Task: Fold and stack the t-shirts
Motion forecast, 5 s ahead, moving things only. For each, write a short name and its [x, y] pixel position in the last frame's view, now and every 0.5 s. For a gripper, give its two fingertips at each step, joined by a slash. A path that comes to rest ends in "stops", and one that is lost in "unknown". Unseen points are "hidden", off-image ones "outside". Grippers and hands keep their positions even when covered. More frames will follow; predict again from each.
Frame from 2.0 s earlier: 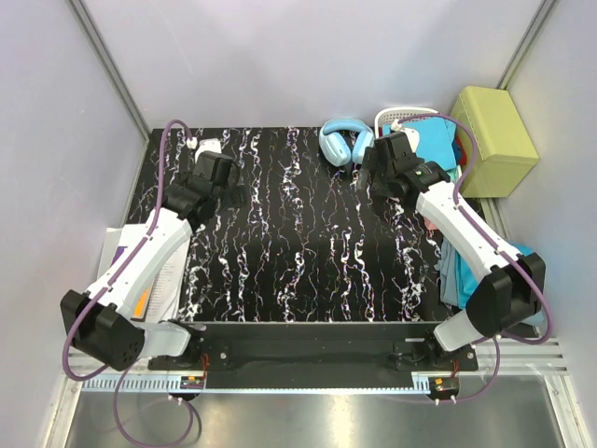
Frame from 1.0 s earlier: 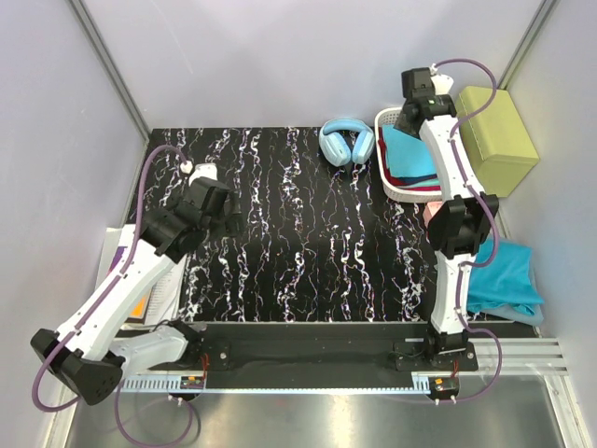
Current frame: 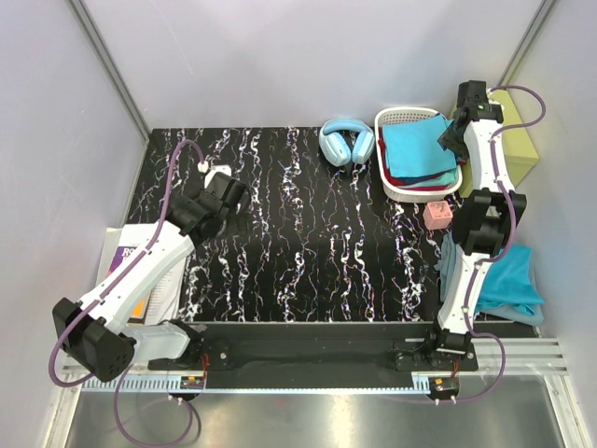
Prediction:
turquoise t-shirt: [418, 147] [418, 147] [418, 147] [418, 147] [404, 150] [359, 169] [348, 239] [330, 260] [313, 241] [310, 239] [309, 239]
robot's left gripper: [209, 231]/[244, 228] [211, 232]/[246, 229] [214, 234]/[249, 232] [215, 234]/[250, 233] [219, 233]/[254, 233] [224, 234]/[259, 234] [222, 233]/[258, 231] [221, 235]/[257, 233] [219, 235]/[255, 233] [216, 240]/[252, 238] [228, 239]/[263, 238]
robot's right gripper: [447, 150]/[459, 158] [452, 155]/[463, 164] [447, 160]/[455, 167] [450, 162]/[450, 162] [407, 143]/[407, 143] [375, 114]/[375, 114] [354, 171]/[354, 171] [321, 193]/[321, 193] [299, 163]/[299, 163] [294, 184]/[318, 180] [344, 232]/[365, 230]

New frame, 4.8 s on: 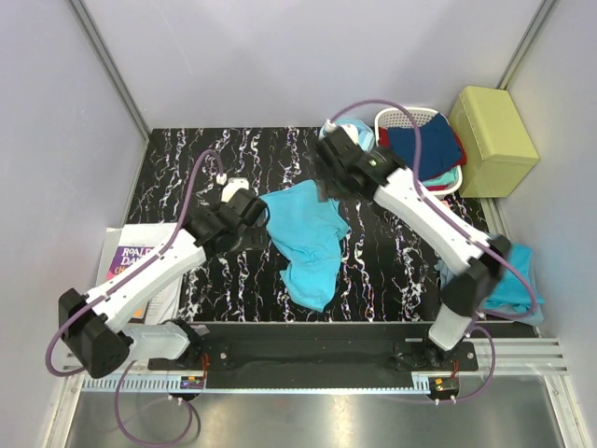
robot's left gripper: [221, 240]/[256, 239] [236, 240]/[269, 241] [236, 238]/[269, 239] [236, 238]/[269, 239] [235, 241]/[268, 242] [238, 243]/[270, 245] [243, 244]/[275, 246] [252, 249]/[283, 253] [249, 252]/[280, 255] [246, 251]/[278, 253] [244, 251]/[275, 253]
robot's right gripper: [326, 195]/[352, 192] [339, 243]/[356, 242] [334, 216]/[346, 216] [332, 219]/[340, 220] [338, 224]/[338, 224] [350, 177]/[354, 178] [359, 249]/[367, 248] [334, 278]/[343, 276] [325, 308]/[335, 305] [313, 308]/[323, 306] [320, 304]/[320, 304]

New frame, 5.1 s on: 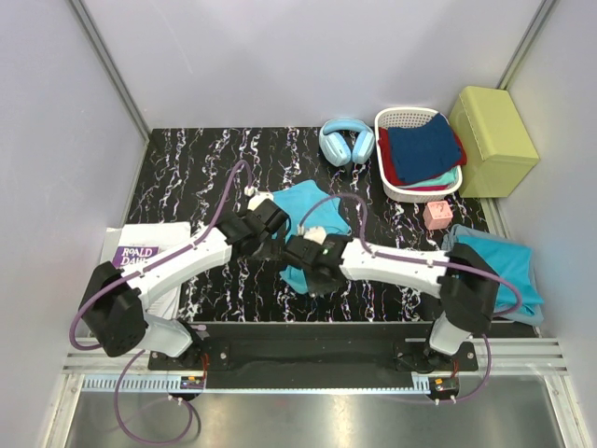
turquoise t-shirt: [309, 231] [323, 194] [362, 207] [361, 204] [362, 204] [363, 204] [355, 198] [339, 207] [326, 240] [326, 230] [314, 215]
robot's left gripper: [243, 251]/[275, 253] [244, 248]/[276, 250] [246, 241]/[278, 242] [278, 229]/[309, 229] [296, 230]/[329, 233] [318, 249]/[326, 250] [306, 248]/[310, 249] [262, 227]/[288, 229] [250, 231]/[277, 234] [244, 229]/[271, 231] [243, 232]/[269, 234]
robot's right gripper: [320, 291]/[320, 291] [343, 133]/[343, 133] [374, 118]/[374, 118] [380, 118]/[380, 118] [376, 122]/[376, 122] [373, 125]/[373, 125] [371, 123]/[371, 123] [322, 112]/[322, 112] [350, 98]/[350, 98] [323, 88]/[323, 88] [295, 110]/[295, 110]

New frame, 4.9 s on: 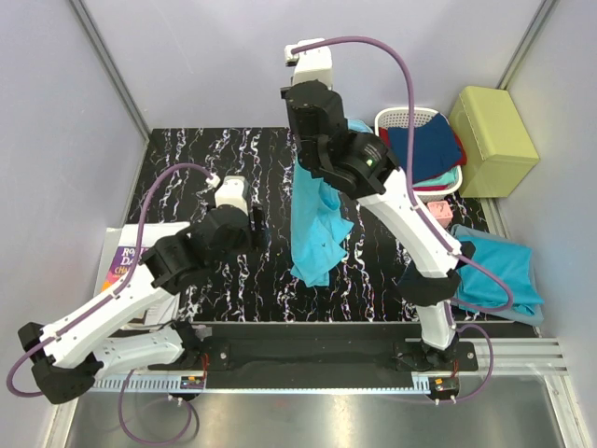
turquoise t-shirt: [318, 215] [305, 216] [302, 217] [315, 211] [314, 210] [311, 212] [311, 212] stops
robot's left gripper: [241, 228]/[268, 230] [243, 237]/[268, 239] [238, 246]/[263, 248] [260, 244]/[286, 250] [316, 247]/[340, 259] [336, 254]/[357, 266] [336, 242]/[355, 251] [334, 250]/[349, 257] [338, 251]/[342, 253] [341, 251]/[341, 251] [314, 253]/[314, 253]
robot's right gripper: [306, 98]/[306, 98] [275, 127]/[275, 127] [279, 135]/[279, 135] [312, 121]/[312, 121] [316, 129]/[316, 129] [312, 133]/[312, 133] [310, 138]/[310, 138] stops

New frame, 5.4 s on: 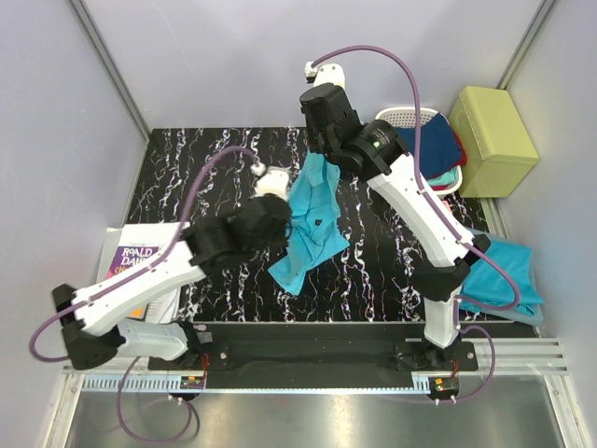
turquoise t-shirt: [310, 220] [285, 217] [295, 207] [290, 214] [301, 213] [288, 230] [296, 223] [299, 210] [301, 200] stops
robot's left gripper: [283, 224]/[283, 224] [191, 192]/[191, 192] [140, 177]/[140, 177] [114, 177]/[114, 177] [115, 185]/[115, 185] [151, 189]/[151, 189] [169, 170]/[169, 170] [200, 147]/[200, 147] [211, 135]/[215, 133] [207, 139]/[230, 131] [225, 191]/[252, 187]
robot's right gripper: [320, 132]/[320, 132] [364, 121]/[364, 121] [446, 133]/[446, 133] [472, 132]/[472, 132] [492, 128]/[492, 128] [428, 141]/[428, 141] [390, 122]/[390, 122] [360, 122]/[360, 122] [365, 111]/[365, 111] [351, 113]/[375, 120] [336, 176]/[362, 178]

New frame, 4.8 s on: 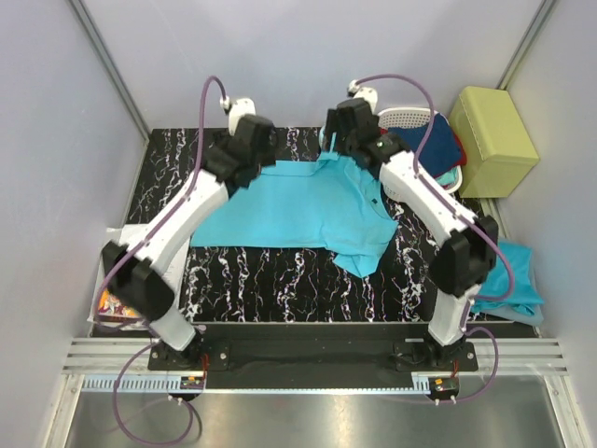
turquoise t-shirt: [302, 203] [302, 203] [302, 203] [302, 203] [302, 203] [302, 203] [302, 203] [302, 204] [302, 205] [305, 208] [313, 221]
robot's left gripper: [231, 157]/[259, 152] [236, 219]/[262, 217] [244, 235]/[268, 234] [242, 237]/[267, 236] [235, 242]/[261, 241] [236, 243]/[261, 242] [237, 244]/[262, 243] [239, 244]/[265, 244] stops
robot's right gripper: [329, 141]/[355, 144] [346, 216]/[368, 217] [334, 271]/[346, 268] [328, 280]/[341, 277] [341, 257]/[354, 256] [338, 259]/[350, 257] [328, 252]/[340, 250] [331, 261]/[341, 260] [341, 268]/[341, 268] [369, 291]/[369, 291] [388, 321]/[388, 321]

